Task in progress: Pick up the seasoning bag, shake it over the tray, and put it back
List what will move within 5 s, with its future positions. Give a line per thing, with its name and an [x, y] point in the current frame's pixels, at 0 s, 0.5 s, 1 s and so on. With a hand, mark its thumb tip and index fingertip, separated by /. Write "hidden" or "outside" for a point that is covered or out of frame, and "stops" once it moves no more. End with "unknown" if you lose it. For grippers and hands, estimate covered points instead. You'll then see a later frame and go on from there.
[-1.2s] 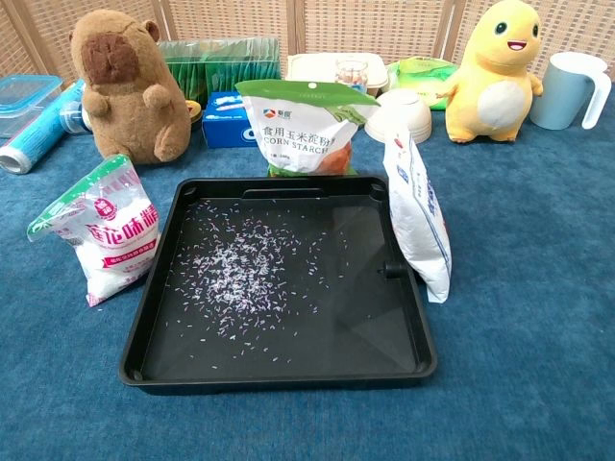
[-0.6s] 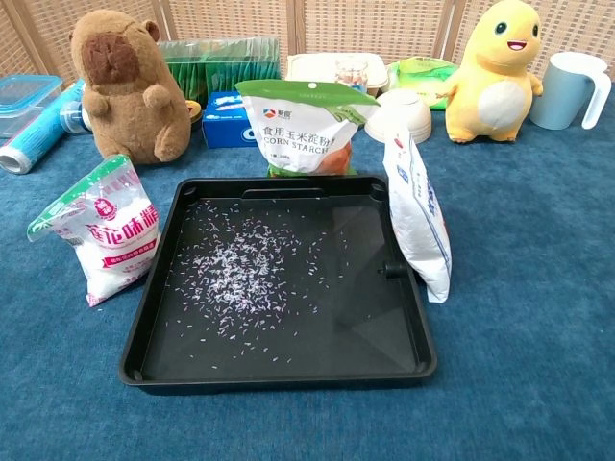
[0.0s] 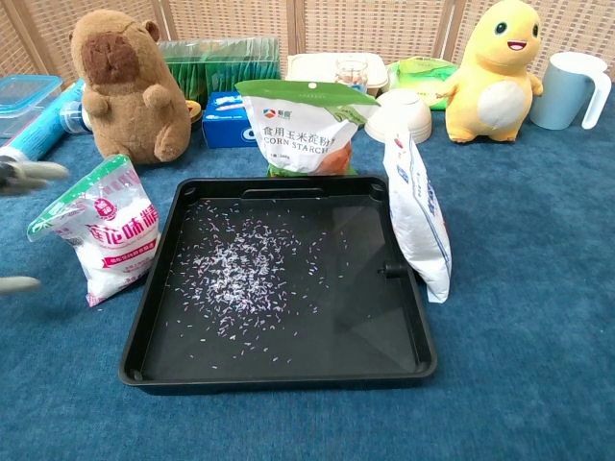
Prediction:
pink and white seasoning bag with green strip: [105, 230] [105, 232] [107, 236] [100, 214] [72, 182] [83, 171] [127, 164] [152, 164] [159, 163] [160, 162] [151, 165]
five-fingered robot hand: [38, 283]/[67, 172] [112, 286]/[115, 211] [123, 278]/[121, 211] [111, 254]/[109, 187] [73, 216]/[81, 159] [73, 176]/[101, 149] [120, 156]/[145, 140] [148, 147]/[173, 140] [156, 142]/[183, 142] [160, 138]/[189, 145] [139, 155]/[162, 142]

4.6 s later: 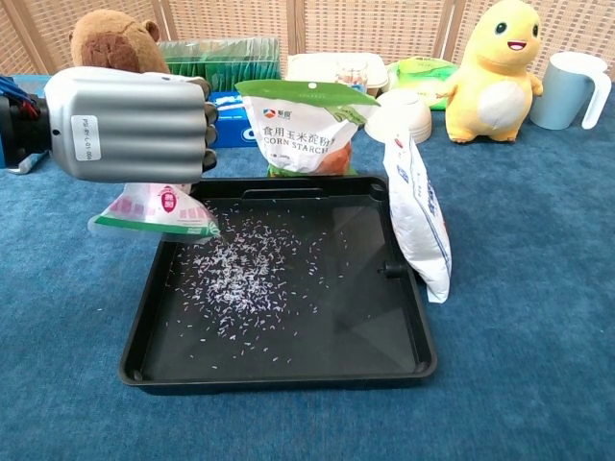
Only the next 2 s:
pink and white seasoning bag with green strip: [158, 163] [149, 166] [113, 180] [111, 212] [124, 237]
five-fingered robot hand: [157, 139]/[186, 146] [135, 159]/[156, 140] [101, 202]/[105, 152] [102, 247]/[103, 182] [87, 257]/[105, 163]

